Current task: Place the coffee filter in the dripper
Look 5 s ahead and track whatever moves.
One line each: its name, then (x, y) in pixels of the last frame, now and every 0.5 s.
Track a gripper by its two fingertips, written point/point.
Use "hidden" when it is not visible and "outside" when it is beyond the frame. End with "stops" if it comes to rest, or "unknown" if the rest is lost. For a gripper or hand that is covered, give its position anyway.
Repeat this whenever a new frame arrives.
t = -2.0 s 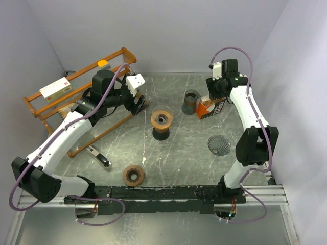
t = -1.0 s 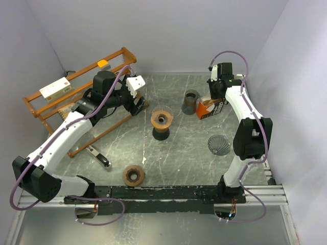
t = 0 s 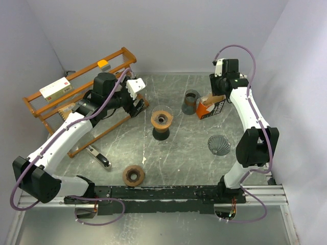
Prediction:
brown paper coffee filter: (215, 101) (215, 101) (215, 101) (215, 101) (215, 100) (215, 100) (216, 99) (216, 100) (217, 98) (216, 95) (197, 92)
robot's right gripper: (214, 92)/(220, 91) (211, 92)/(219, 90) (214, 93)/(217, 93) (214, 91)/(219, 90) (215, 91)/(219, 90) (217, 90)/(218, 90) (215, 89)/(220, 88) (217, 90)/(219, 90) (219, 88)/(220, 88) (224, 79)/(225, 79) (212, 73)/(212, 72)

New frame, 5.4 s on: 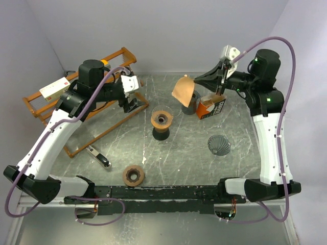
brown paper coffee filter: (184, 91) (173, 95) (164, 97) (156, 99) (155, 101) (155, 103) (156, 111) (155, 112) (155, 111) (155, 112) (156, 115)
robot's left gripper: (141, 83)/(145, 102) (153, 90)/(154, 105) (159, 108)/(159, 108) (151, 102)/(151, 102) (150, 102)/(150, 102) (150, 102)/(151, 106) (140, 94)/(142, 108) (144, 94)/(145, 105) (146, 95)/(148, 104) (145, 94)/(147, 103) (144, 100)/(145, 113)
robot's right gripper: (194, 80)/(194, 79) (172, 95)/(172, 93) (165, 99)/(165, 98) (166, 105)/(170, 85) (164, 106)/(164, 99) (159, 103)/(159, 103) (162, 113)/(162, 112) (161, 113)/(161, 113) (161, 114)/(161, 113) (161, 114)/(161, 114) (163, 117)/(163, 116)

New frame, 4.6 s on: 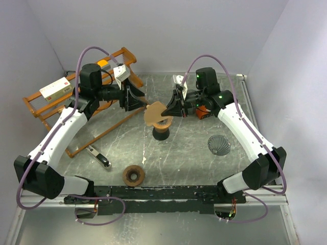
robot's left gripper: (145, 95)/(147, 104) (144, 101)/(144, 113) (146, 97)/(148, 108) (147, 97)/(149, 108) (148, 99)/(149, 110) stops

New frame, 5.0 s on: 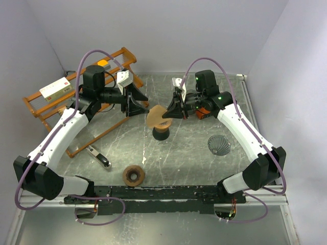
robot's left gripper: (148, 100)/(149, 111) (149, 102)/(149, 113) (149, 105)/(149, 116) (146, 105)/(147, 118) (146, 100)/(146, 113) (147, 101)/(148, 114) (147, 100)/(148, 111) (147, 101)/(149, 112) (147, 104)/(148, 115) (148, 107)/(149, 117) (150, 112)/(150, 116)

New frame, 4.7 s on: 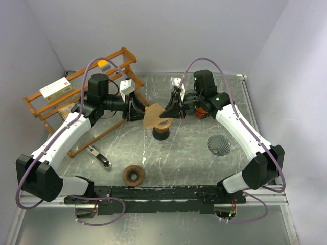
brown paper coffee filter: (154, 116) (153, 114) (148, 104) (144, 112) (144, 117) (145, 119) (145, 120) (145, 123) (146, 122) (148, 118) (147, 119)
robot's left gripper: (149, 111)/(149, 118) (151, 113)/(151, 113) (146, 104)/(146, 104) (143, 112)/(143, 112) (145, 114)/(145, 114) (146, 117)/(146, 117) (147, 120)/(147, 120) (148, 123)/(148, 123) (148, 123)/(148, 123) (148, 118)/(148, 118) (149, 119)/(149, 119)
robot's right gripper: (160, 117)/(159, 116) (159, 116)/(159, 115) (161, 111)/(163, 92) (147, 119)/(146, 98) (142, 125)/(140, 109) (146, 128)/(143, 112) (146, 130)/(142, 117) (150, 129)/(147, 118) (151, 132)/(148, 122) (154, 139)/(150, 129) (149, 128)/(146, 112)

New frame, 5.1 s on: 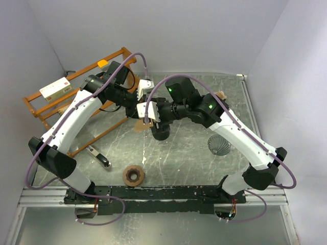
robot's left gripper: (149, 119)/(149, 119) (150, 121)/(150, 121) (150, 121)/(150, 121) (149, 121)/(149, 121) (151, 124)/(151, 124) (152, 126)/(152, 126) (153, 123)/(153, 123) (152, 124)/(152, 124) (152, 125)/(152, 125) (151, 127)/(151, 127) (152, 123)/(152, 127)
robot's right gripper: (150, 127)/(147, 110) (151, 126)/(148, 111) (152, 128)/(149, 115) (154, 130)/(150, 118) (153, 134)/(149, 122) (152, 132)/(148, 122) (155, 131)/(152, 124) (151, 129)/(148, 121) (151, 131)/(149, 124) (152, 128)/(151, 126) (154, 128)/(153, 127)

